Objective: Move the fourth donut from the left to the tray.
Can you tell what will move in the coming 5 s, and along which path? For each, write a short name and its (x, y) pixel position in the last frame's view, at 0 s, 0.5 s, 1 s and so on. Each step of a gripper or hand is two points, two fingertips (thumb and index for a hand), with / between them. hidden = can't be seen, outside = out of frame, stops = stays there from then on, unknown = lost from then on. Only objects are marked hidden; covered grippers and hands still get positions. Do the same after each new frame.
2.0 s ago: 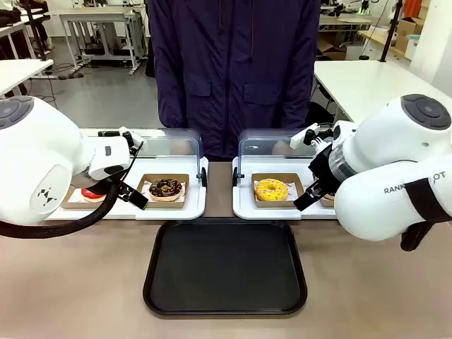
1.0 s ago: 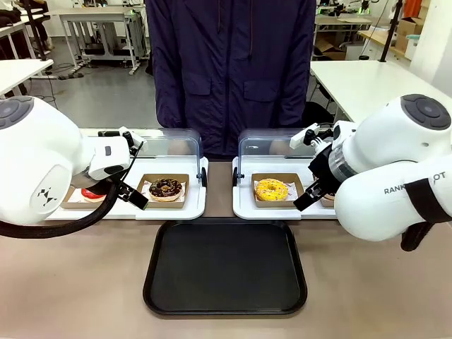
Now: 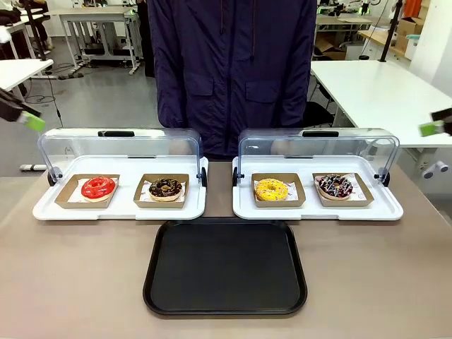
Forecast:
robot's left gripper: (48, 132)/(45, 122) outside outside stops
robot's right gripper: (428, 120)/(417, 131) outside outside outside stops

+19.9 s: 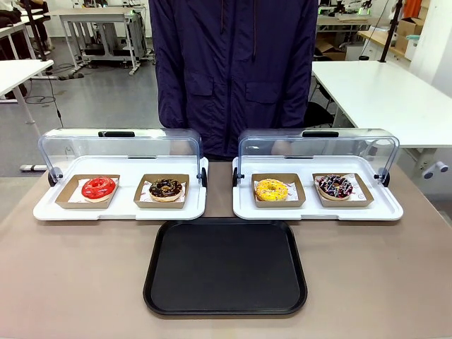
hand on the right: (273, 157)/(279, 165) (273, 157)/(278, 165) (272, 157)/(278, 165) (271, 157)/(277, 165) (271, 157)/(277, 165) (271, 157)/(277, 165) (271, 157)/(277, 165) (272, 157)/(278, 165) (272, 157)/(278, 165) (272, 156)/(278, 164) (282, 149)/(286, 158)

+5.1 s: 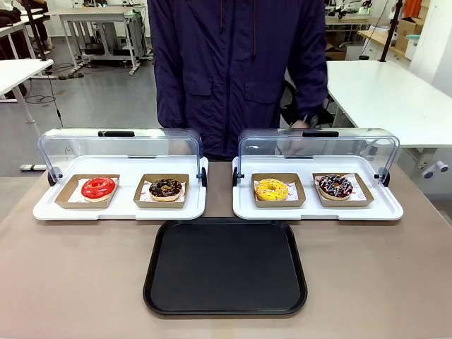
hand on the left: (189, 157)/(183, 165) (189, 157)/(183, 165) (186, 157)/(180, 165) (177, 157)/(172, 165) (166, 157)/(160, 165) (174, 157)/(169, 165) (183, 157)/(178, 165) stops
hand on the right: (287, 145)/(290, 155) (355, 96)/(355, 113) (350, 115)/(353, 136) (348, 117)/(353, 136) stops
robot's right gripper: outside outside outside outside outside outside outside (402, 143)/(410, 164) (375, 181)/(386, 208) (374, 183)/(384, 210) (372, 184)/(380, 210)

